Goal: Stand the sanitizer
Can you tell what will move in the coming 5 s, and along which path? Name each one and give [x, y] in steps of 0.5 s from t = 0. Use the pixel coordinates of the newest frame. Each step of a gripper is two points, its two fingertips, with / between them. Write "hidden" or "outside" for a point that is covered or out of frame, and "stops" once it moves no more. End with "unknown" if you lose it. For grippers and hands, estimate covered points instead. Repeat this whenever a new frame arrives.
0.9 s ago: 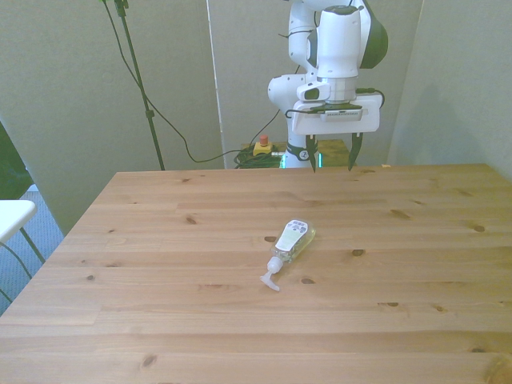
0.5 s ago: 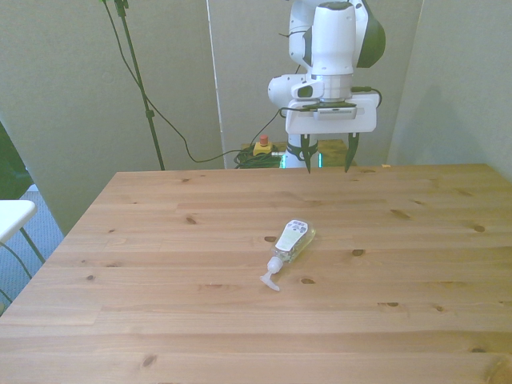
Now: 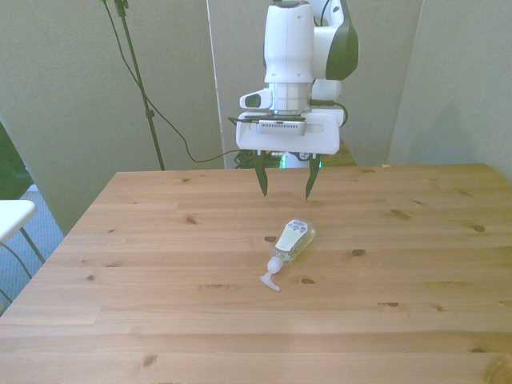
clear pump bottle of sanitizer: [290, 248] [290, 248] [290, 248] [290, 248] [290, 248] [287, 248] [285, 246] [277, 250] [279, 263] [283, 273] [284, 275]
robot gripper: [265, 196]/[306, 200] [249, 242]/[291, 251] [246, 266]/[287, 278] [245, 270]/[286, 283] [252, 274]/[282, 282] [261, 274]/[274, 278] [257, 271]/[271, 277] [253, 245]/[270, 250] [258, 239]/[277, 245] [264, 249]/[282, 255] [267, 246]/[293, 253]

